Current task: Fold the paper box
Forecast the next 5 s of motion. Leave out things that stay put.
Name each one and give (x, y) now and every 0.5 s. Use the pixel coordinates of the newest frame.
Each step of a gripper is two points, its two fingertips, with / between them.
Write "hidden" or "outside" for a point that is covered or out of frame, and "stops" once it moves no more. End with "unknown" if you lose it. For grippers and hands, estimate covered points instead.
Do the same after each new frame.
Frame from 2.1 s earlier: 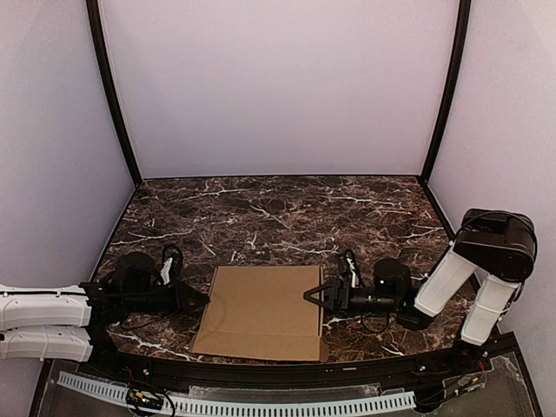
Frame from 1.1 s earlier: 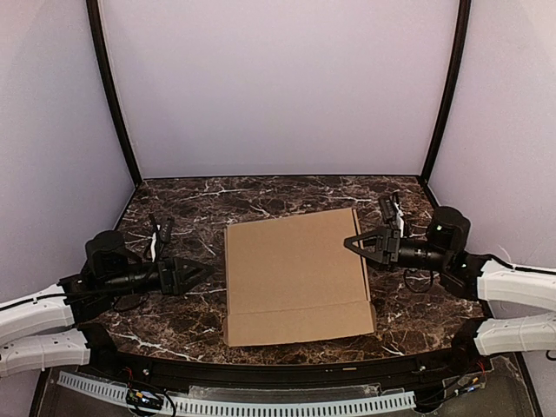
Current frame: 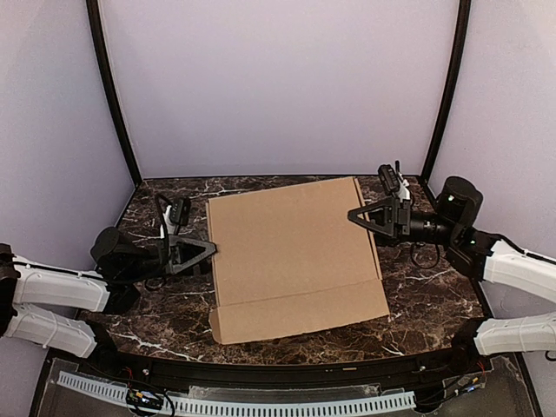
brown cardboard box: (295, 259) (297, 253) (284, 257) (273, 271) (267, 281) (265, 287) (265, 289) (265, 288) (265, 285) (268, 282) (276, 284)
robot's left gripper: (231, 250)/(214, 247) (230, 249)/(219, 246) (223, 256)/(212, 250) (209, 274)/(199, 259) (201, 282)/(192, 262) (203, 289)/(196, 269) (203, 289)/(195, 268) (202, 287)/(193, 267) (200, 285)/(191, 265) (201, 286)/(191, 262) (176, 246)/(170, 223)
robot's right gripper: (350, 216)/(347, 224) (352, 210)/(349, 217) (367, 217)/(369, 206) (396, 257)/(403, 198) (367, 289)/(370, 247) (341, 294)/(346, 257) (344, 309)/(348, 271) (337, 320)/(339, 283) (335, 308)/(341, 283) (337, 308)/(342, 280) (346, 313)/(349, 280)

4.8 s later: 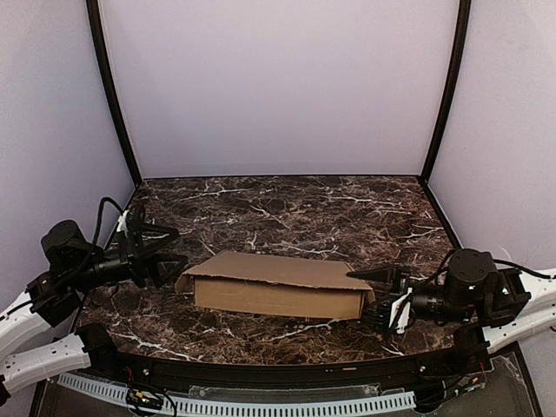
brown cardboard box: (276, 286) (275, 282) (273, 298) stops
robot's left gripper: (186, 258)/(177, 232) (162, 227)/(172, 216) (180, 244)/(194, 240) (188, 267)/(199, 266) (201, 267)/(207, 266) (209, 268)/(215, 267) (208, 271)/(211, 271) (211, 273)/(211, 273) (205, 274)/(205, 274) stops
robot's right gripper: (345, 310)/(348, 277) (337, 309)/(339, 279) (332, 320)/(332, 293) stops

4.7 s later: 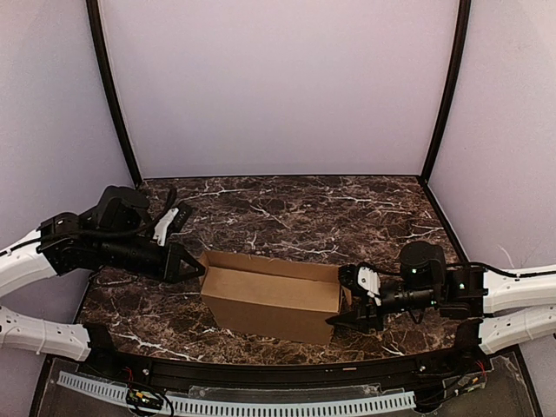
brown cardboard box: (271, 296) (272, 297) (273, 298) (268, 300) (262, 300) (259, 298) (256, 297) (253, 302) (253, 309) stops
robot's left gripper: (204, 272)/(204, 272) (206, 272)/(206, 272) (205, 273)/(205, 273) (197, 279)/(197, 279) (189, 278)/(190, 278) (191, 270)/(198, 269) (158, 241)/(181, 249) (186, 253)/(206, 279) (207, 270)/(220, 295) (211, 282)/(218, 296) (215, 292)/(218, 298)
robot's right gripper: (328, 319)/(331, 293) (331, 318)/(333, 293) (332, 319)/(334, 293) (326, 319)/(329, 294) (320, 320)/(323, 294) (317, 315)/(321, 289) (318, 313)/(314, 286) stops

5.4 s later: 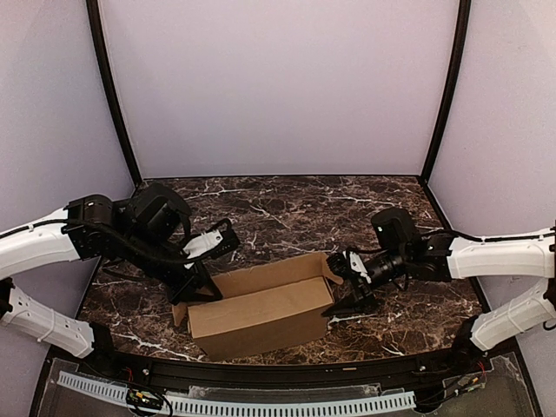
brown cardboard box: (257, 307) (259, 299) (258, 292) (259, 292) (261, 296) (262, 301) (263, 303) (263, 306) (262, 311) (261, 314) (268, 322)
robot's left gripper: (219, 296)/(219, 296) (222, 291)/(222, 292) (219, 283)/(219, 283) (219, 281)/(219, 281) (219, 285)/(219, 285) (228, 297)/(231, 300) (239, 300)/(253, 309) (240, 308)/(268, 326) (235, 313)/(272, 340) (239, 319)/(259, 334) (243, 318)/(259, 336)
robot's right gripper: (324, 312)/(315, 288) (323, 301)/(319, 261) (327, 276)/(339, 243) (296, 285)/(310, 256) (266, 289)/(278, 276) (269, 281)/(281, 272) (275, 270)/(283, 268) (281, 267)/(284, 267) (282, 267)/(282, 267) (286, 279)/(294, 278) (346, 300)/(381, 281)

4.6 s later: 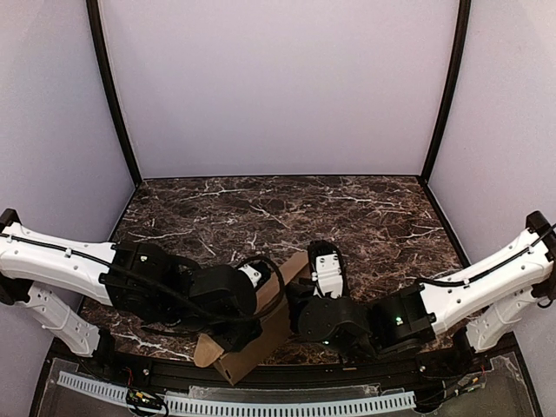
brown cardboard box: (261, 315) (269, 323) (276, 323) (283, 320) (284, 316) (280, 316) (278, 318) (276, 318) (276, 320) (273, 312) (271, 313)
robot's left gripper: (239, 319)/(259, 334) (245, 319)/(261, 339) (251, 312)/(259, 334) (258, 306)/(265, 329) (257, 296)/(266, 329) (231, 280)/(249, 319) (214, 299)/(232, 330) (221, 304)/(236, 330) (226, 308)/(234, 325) (222, 303)/(232, 320) (221, 303)/(230, 321)
robot's right gripper: (287, 285)/(301, 283) (357, 291)/(390, 272) (356, 295)/(379, 265) (346, 294)/(353, 279) (350, 279)/(350, 278) (348, 279)/(348, 279) (347, 280)/(347, 280) (345, 281)/(345, 281) (337, 277)/(344, 269) (349, 280)/(362, 267) (348, 282)/(356, 275)

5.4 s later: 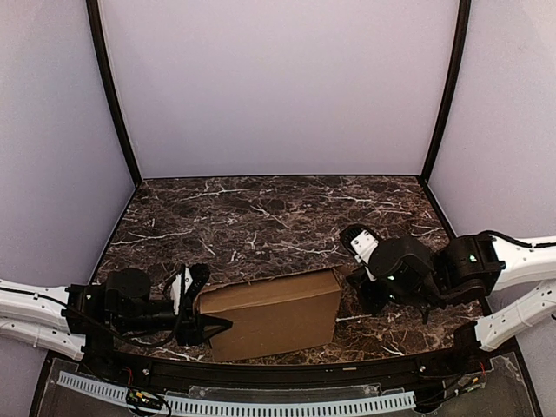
brown cardboard box: (270, 315) (269, 315) (273, 321) (276, 321) (280, 305) (279, 298) (278, 298) (270, 308) (256, 311) (255, 309) (252, 304)
robot's left gripper: (221, 304)/(230, 322) (219, 302)/(227, 322) (218, 306)/(219, 328) (221, 308)/(219, 330) (216, 287)/(210, 324) (217, 286)/(210, 319) (217, 292)/(211, 315) (212, 300)/(212, 320) (201, 301)/(206, 321) (199, 297)/(205, 319) (198, 293)/(204, 315)
robot's right gripper: (349, 278)/(353, 274) (352, 297)/(375, 264) (346, 334)/(352, 291) (346, 328)/(340, 293) (351, 313)/(346, 286) (352, 307)/(347, 280) (353, 307)/(347, 281) (351, 284)/(361, 249) (340, 282)/(364, 257) (335, 282)/(352, 270) (334, 278)/(341, 274)

